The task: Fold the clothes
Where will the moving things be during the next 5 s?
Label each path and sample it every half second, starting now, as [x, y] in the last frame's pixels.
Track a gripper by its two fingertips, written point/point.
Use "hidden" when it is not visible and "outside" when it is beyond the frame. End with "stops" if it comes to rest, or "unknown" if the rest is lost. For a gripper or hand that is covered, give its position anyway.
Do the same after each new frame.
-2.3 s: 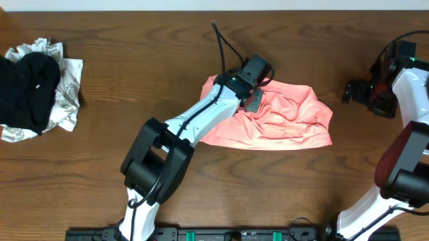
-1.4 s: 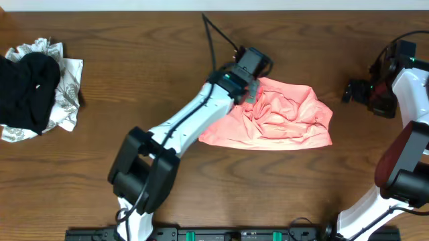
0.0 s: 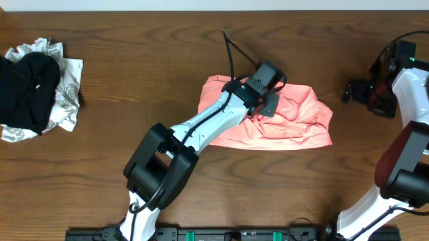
robot's left gripper: [268, 101]/[268, 102] [257, 97]/[259, 97] [245, 92]/[258, 96] [246, 96]/[258, 100] [246, 97]/[259, 102] [242, 100]/[255, 105] [248, 101]/[250, 102] [245, 102]/[253, 105] [253, 102]/[254, 102] [268, 101]/[268, 102] [274, 101]/[283, 106]

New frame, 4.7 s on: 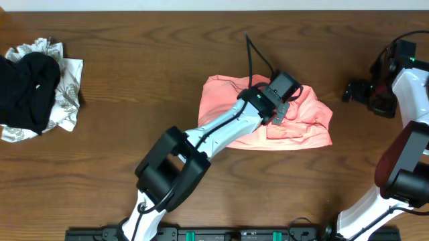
robot's left gripper: [273, 104]/[274, 104] [272, 100]/[284, 107] [234, 98]/[248, 103] [231, 118]/[244, 120] [234, 129]/[247, 131] [246, 103]/[262, 106] [256, 121]/[271, 125] [258, 104]/[274, 109] [240, 98]/[256, 103] [204, 92]/[221, 94] [165, 92]/[184, 90]
robot's right gripper: [343, 100]/[373, 111] [343, 100]/[373, 111] [343, 99]/[372, 111] [342, 99]/[372, 111] [342, 99]/[372, 111] [339, 99]/[368, 110] [336, 101]/[365, 111] [317, 106]/[343, 109] [305, 117]/[331, 120] [307, 122]/[320, 124] [311, 122]/[311, 122]

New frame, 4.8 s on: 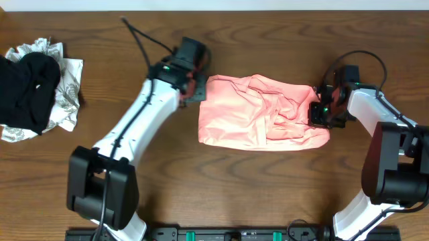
pink garment: [260, 114] [270, 114] [290, 113] [301, 112] [298, 112] stops
robot's left gripper: [182, 90]/[201, 90] [157, 96]/[177, 93] [157, 96]/[177, 93] [156, 97]/[177, 95] [154, 98]/[179, 95] [154, 98]/[179, 95] [154, 98]/[179, 95] [153, 99]/[179, 96] stops
robot's right gripper: [311, 124]/[311, 124] [328, 121]/[328, 121] [348, 113]/[348, 113] [360, 110]/[360, 110] [353, 99]/[353, 99] [334, 85]/[334, 85] [339, 84]/[339, 84] [343, 98]/[350, 98] [340, 96]/[370, 104] [343, 104]/[366, 114] [346, 113]/[346, 113]

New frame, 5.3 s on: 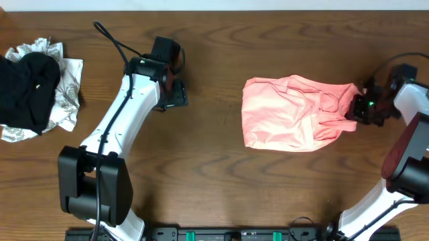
pink garment: [296, 113] [299, 115] [292, 117] [276, 119] [257, 120] [281, 114] [287, 112] [276, 117] [261, 119] [249, 121] [245, 121]
robot's left gripper: [153, 102]/[178, 99] [153, 100]/[179, 97] [154, 96]/[179, 93] [155, 94]/[180, 90] [155, 94]/[180, 90] [163, 93]/[188, 90] stops
robot's right gripper: [347, 117]/[347, 117] [355, 110]/[355, 110] [324, 107]/[324, 107] [288, 117]/[288, 117] [283, 115]/[283, 115] [331, 104]/[331, 104] [330, 97]/[330, 97] [288, 107]/[288, 107] [263, 111]/[263, 111] [250, 115]/[250, 115] [229, 123]/[253, 114]

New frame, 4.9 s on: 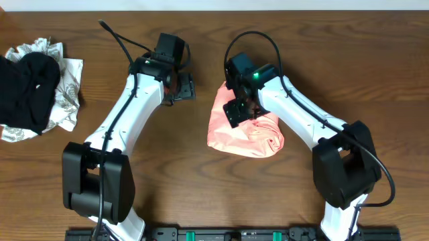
robot's left gripper: [165, 92]/[188, 90] [165, 92]/[188, 90] [165, 92]/[189, 89] [203, 101]/[224, 102] [258, 119]/[266, 121] [282, 123]/[282, 123] [268, 129]/[269, 129] [252, 140]/[253, 140] [263, 117]/[284, 122] [267, 127]/[284, 124] [261, 132]/[276, 126]
robot's right gripper: [231, 122]/[254, 113] [217, 128]/[241, 118] [203, 132]/[222, 119] [259, 81]/[291, 73] [323, 78]/[359, 79] [331, 83]/[366, 86] stops

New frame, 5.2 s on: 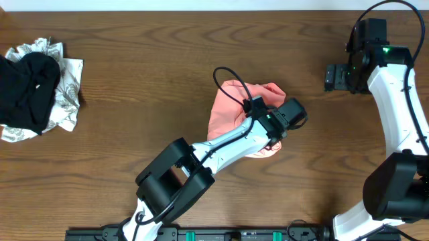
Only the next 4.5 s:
robot's left gripper: [264, 132]/[268, 131] [260, 132]/[260, 132] [247, 143]/[250, 142] [228, 147]/[244, 147] [243, 99]/[261, 107] [233, 91]/[251, 100] [238, 97]/[255, 108] [232, 92]/[241, 97] [224, 89]/[232, 92] [219, 92]/[227, 95]

